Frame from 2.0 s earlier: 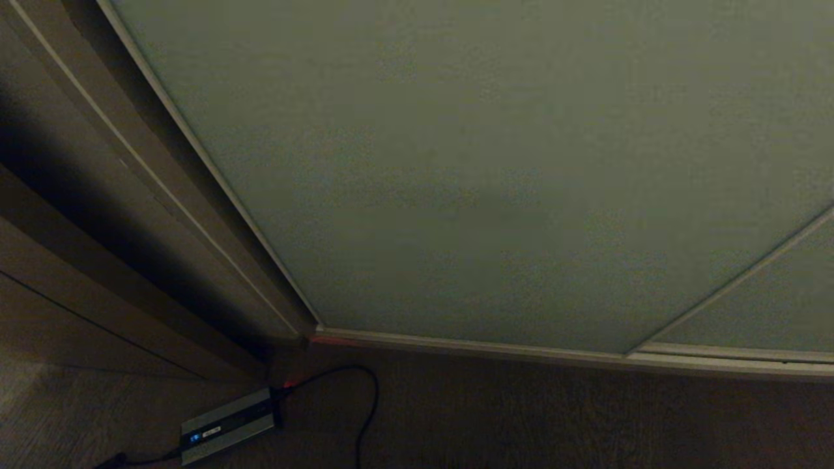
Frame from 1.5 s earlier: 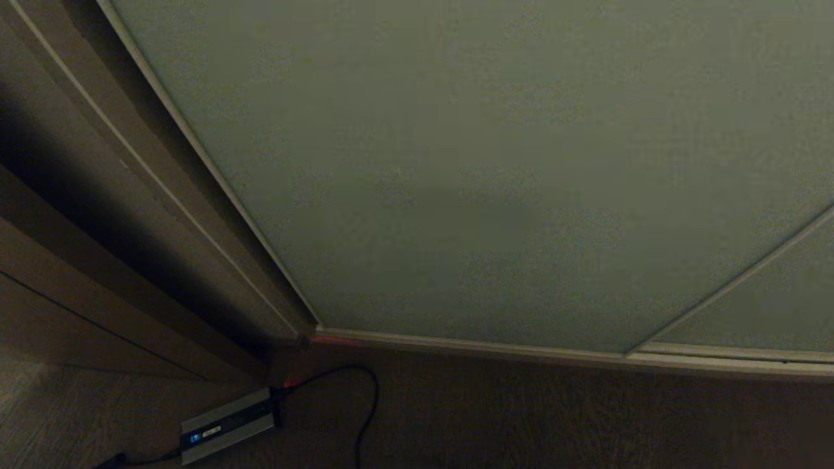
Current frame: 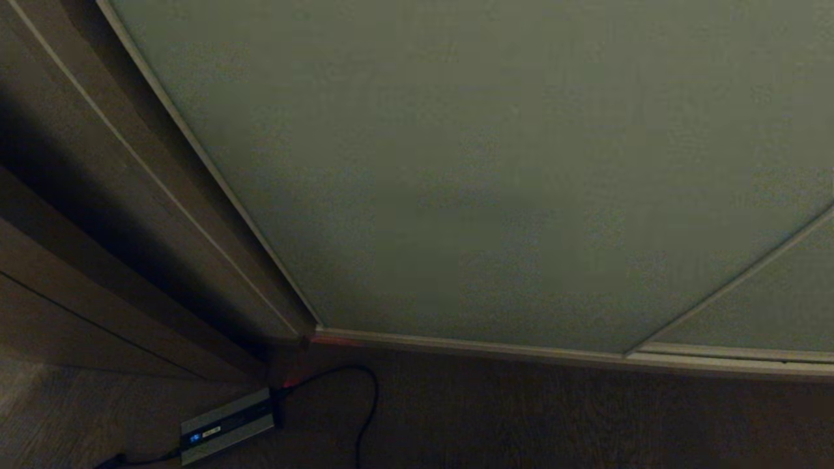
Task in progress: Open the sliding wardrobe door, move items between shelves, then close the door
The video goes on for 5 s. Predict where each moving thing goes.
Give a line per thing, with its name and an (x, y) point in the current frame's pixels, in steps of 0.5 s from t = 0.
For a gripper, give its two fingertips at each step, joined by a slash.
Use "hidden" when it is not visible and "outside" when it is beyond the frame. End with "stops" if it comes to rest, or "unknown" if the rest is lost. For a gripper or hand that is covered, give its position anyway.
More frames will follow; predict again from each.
pale green sliding wardrobe door: (495, 151) (495, 151) (495, 151) (495, 151) (495, 151) (497, 152) (509, 154) (538, 158) (582, 165) (625, 171) (663, 180)
left gripper: outside outside outside outside outside outside outside outside outside (249, 26)/(249, 38) (91, 139)/(92, 151)

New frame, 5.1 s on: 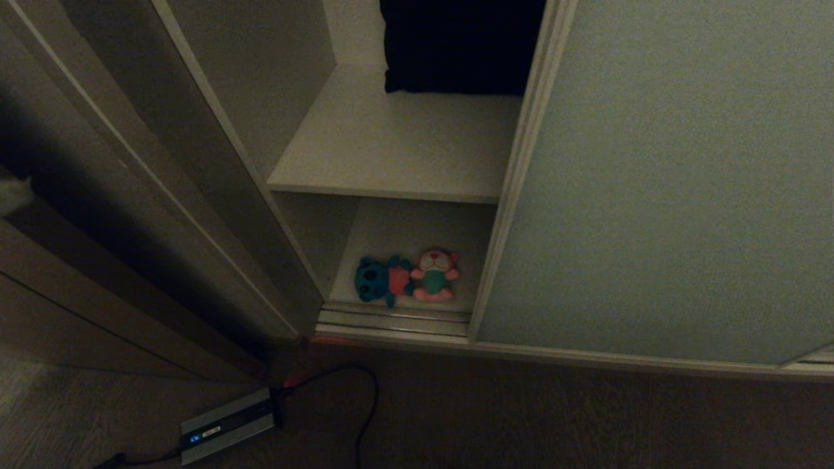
pale green sliding wardrobe door: (672, 182) (696, 190) (717, 197) (736, 215) (748, 247) (753, 266) (757, 268) (759, 264) (759, 260) stops
blue koala plush toy: (383, 280) (383, 280) (383, 280) (382, 272) (380, 255) (376, 234) (371, 213) (365, 190) (357, 164) (350, 144) (347, 135)

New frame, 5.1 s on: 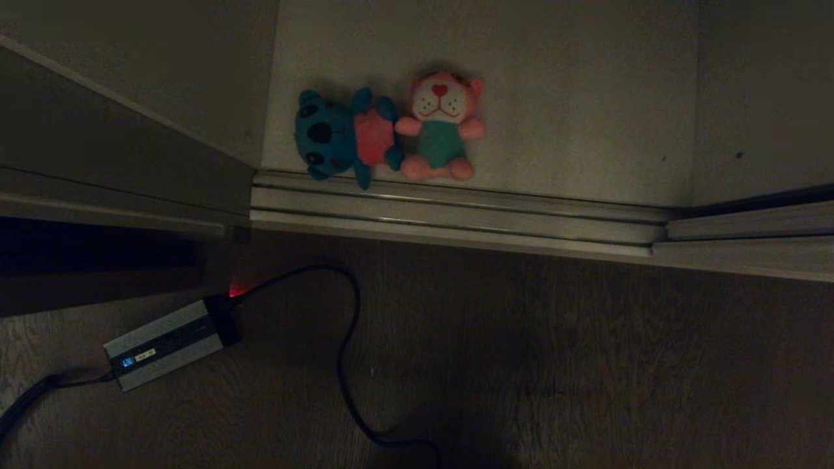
blue koala plush toy: (347, 135) (347, 135) (347, 135) (347, 135) (347, 135) (347, 135) (347, 135) (345, 135) (344, 134) (344, 124) (344, 110)
left gripper: outside (0, 323)/(117, 418) (129, 244)/(253, 367) (241, 197)/(323, 310) (309, 144)/(355, 233) (322, 109)/(349, 190) (325, 100)/(345, 186) (324, 100)/(342, 185) (321, 104)/(337, 179) (320, 101)/(336, 165) (318, 86)/(336, 145)

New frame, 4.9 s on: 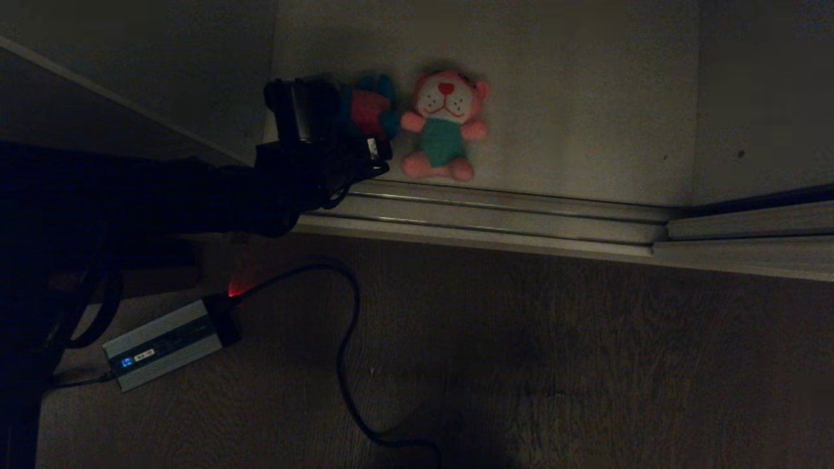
blue koala plush toy: (344, 111) (343, 106) (343, 102) (344, 100) (326, 106) (301, 139) (228, 203) (127, 272) (30, 332) (10, 370) (32, 408)
left gripper: (318, 87)/(336, 146) (320, 80)/(336, 140) (321, 73)/(336, 134) (321, 64)/(332, 136) (296, 57)/(301, 146) (259, 73)/(263, 182) (127, 129)/(223, 258) (15, 214)/(142, 348) (0, 293)/(46, 410) outside outside

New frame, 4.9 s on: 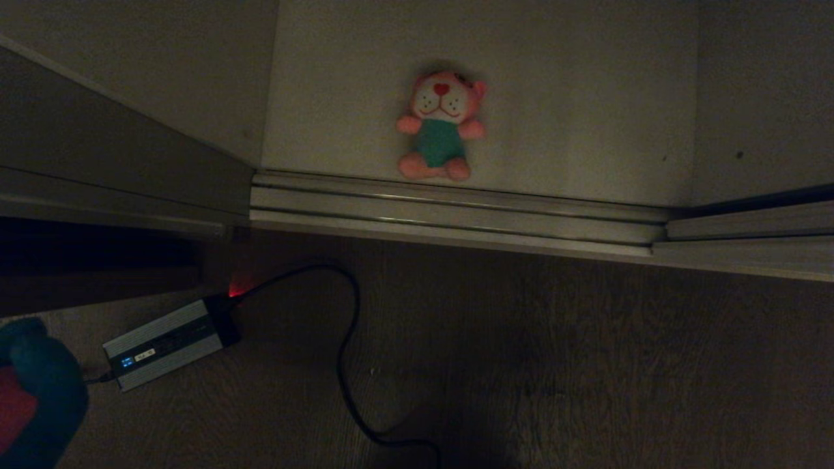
pale green sliding wardrobe door: (757, 255) (757, 255) (757, 255) (757, 256) (757, 259) (760, 263) (760, 268) (759, 272) stops
blue koala plush toy: (23, 397) (55, 437) stops

